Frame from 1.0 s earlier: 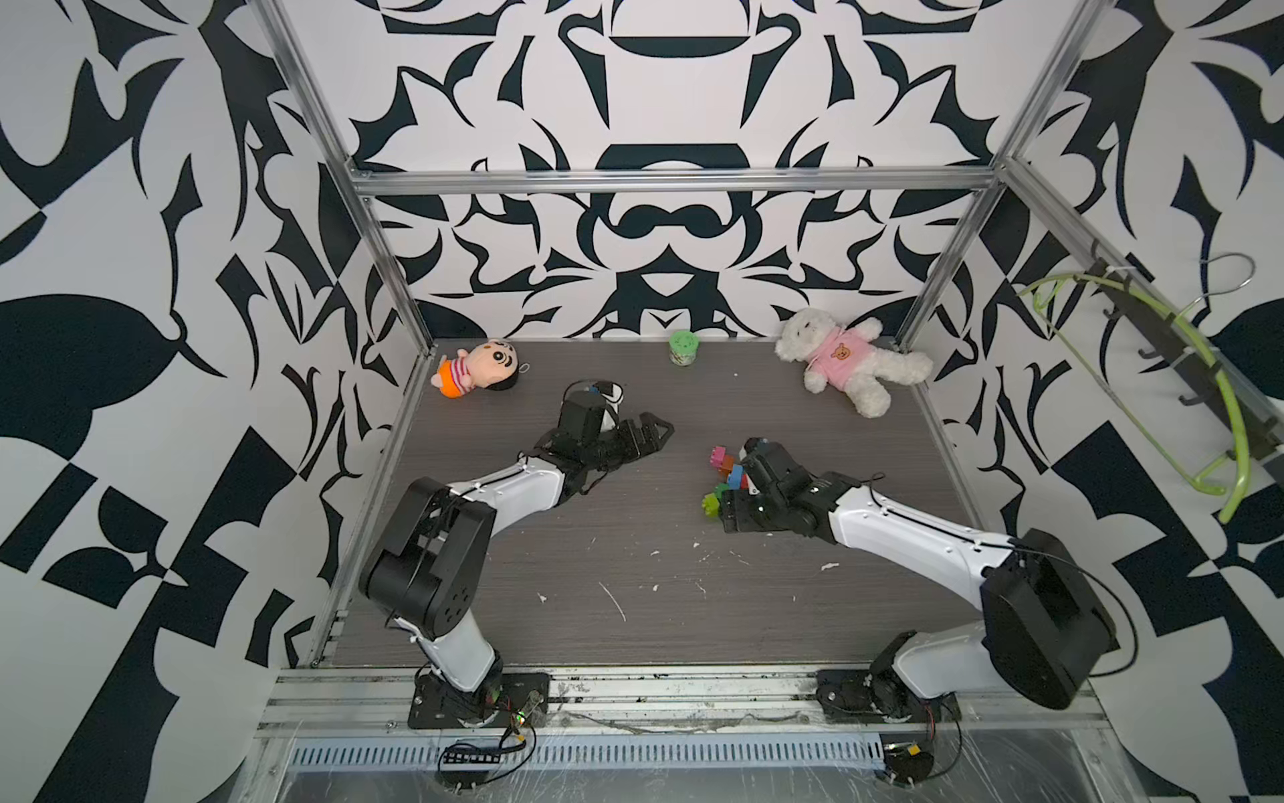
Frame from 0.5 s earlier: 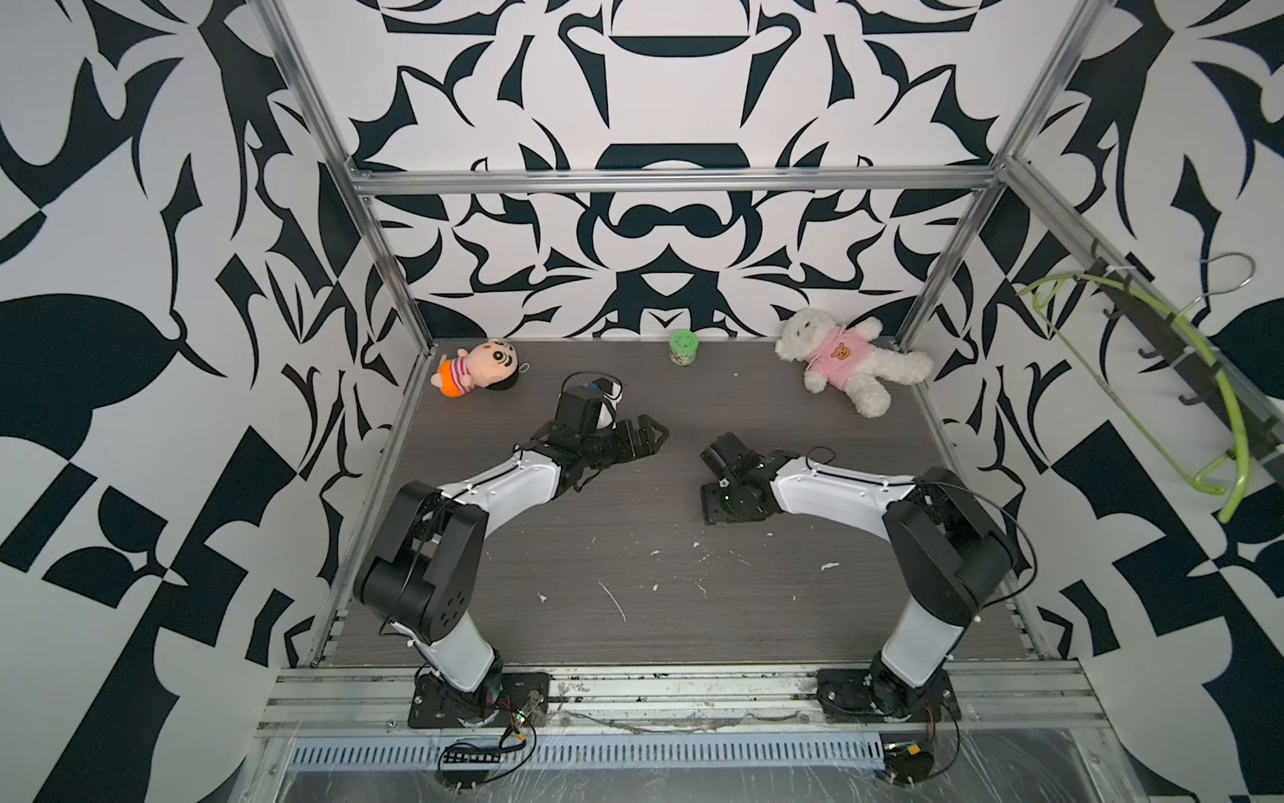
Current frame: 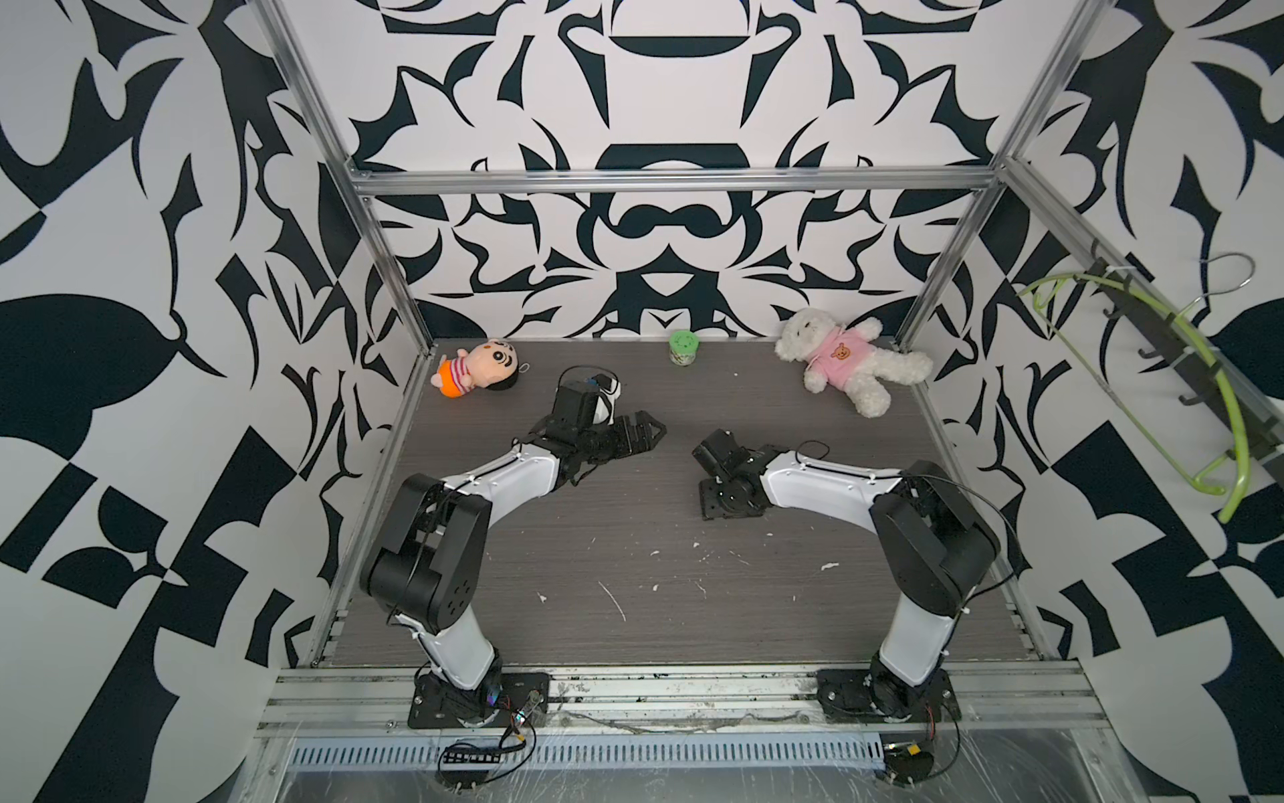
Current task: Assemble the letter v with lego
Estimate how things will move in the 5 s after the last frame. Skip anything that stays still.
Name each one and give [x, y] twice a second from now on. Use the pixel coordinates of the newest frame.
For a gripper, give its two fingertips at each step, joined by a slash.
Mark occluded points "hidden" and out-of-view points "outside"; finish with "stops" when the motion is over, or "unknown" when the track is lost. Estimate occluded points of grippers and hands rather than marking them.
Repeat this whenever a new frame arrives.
left gripper: [666, 428]/[654, 446] [676, 377]/[665, 397] [680, 370]/[668, 390] [678, 379]/[666, 399] [678, 379]/[666, 399] [678, 379]/[666, 399] [677, 379]/[665, 398] [675, 379]/[663, 397] [674, 378]/[662, 397] [658, 385]/[648, 405] [637, 395]/[631, 415]
right gripper: [704, 518]/[700, 488] [742, 520]/[738, 490] [733, 520]/[722, 494] [736, 515]/[724, 490] [736, 512]/[724, 488] [736, 510]/[724, 486] [736, 514]/[724, 489] [736, 514]/[724, 488] [736, 511]/[724, 486] [736, 500]/[726, 473] [736, 487]/[728, 458]

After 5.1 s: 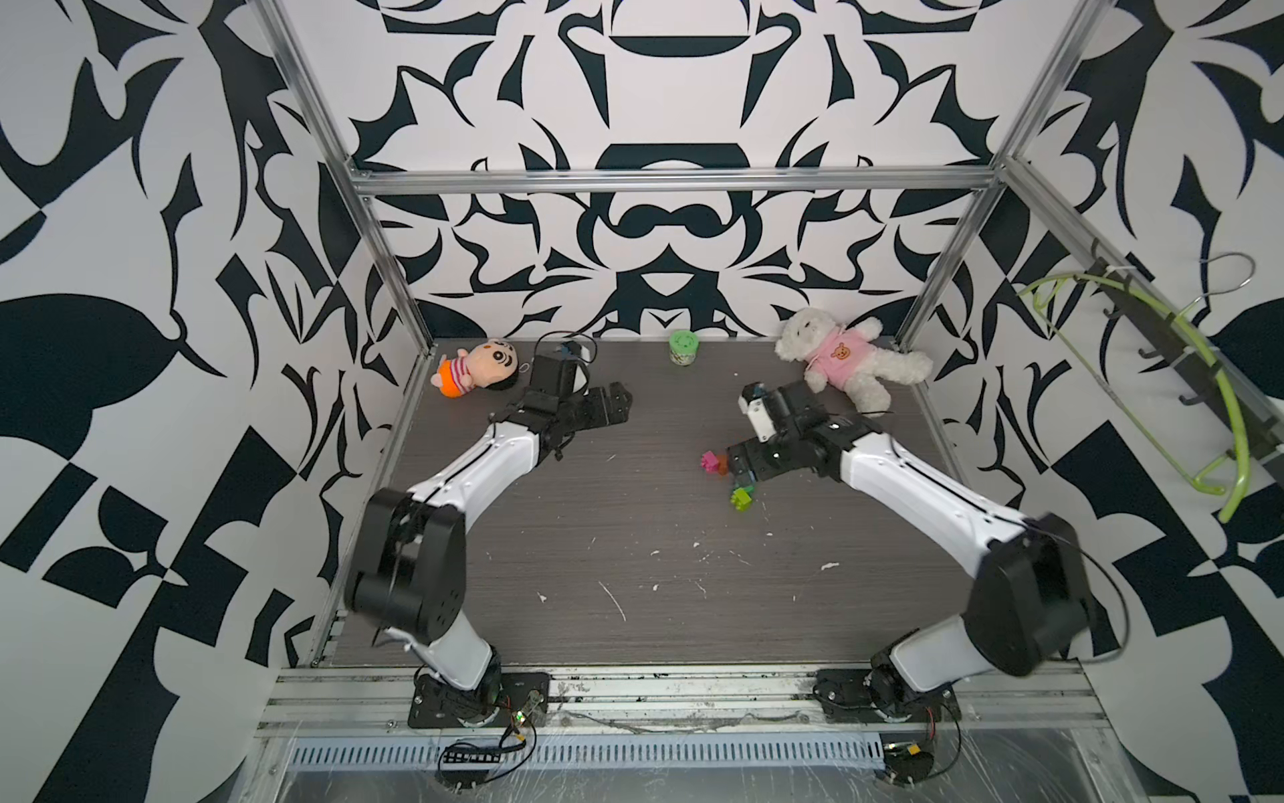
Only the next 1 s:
left gripper: [632, 397]/[626, 418] [534, 468]/[537, 492] [528, 463]/[534, 490]
right gripper: [736, 484]/[728, 454] [798, 493]/[796, 463] [806, 500]/[806, 470]

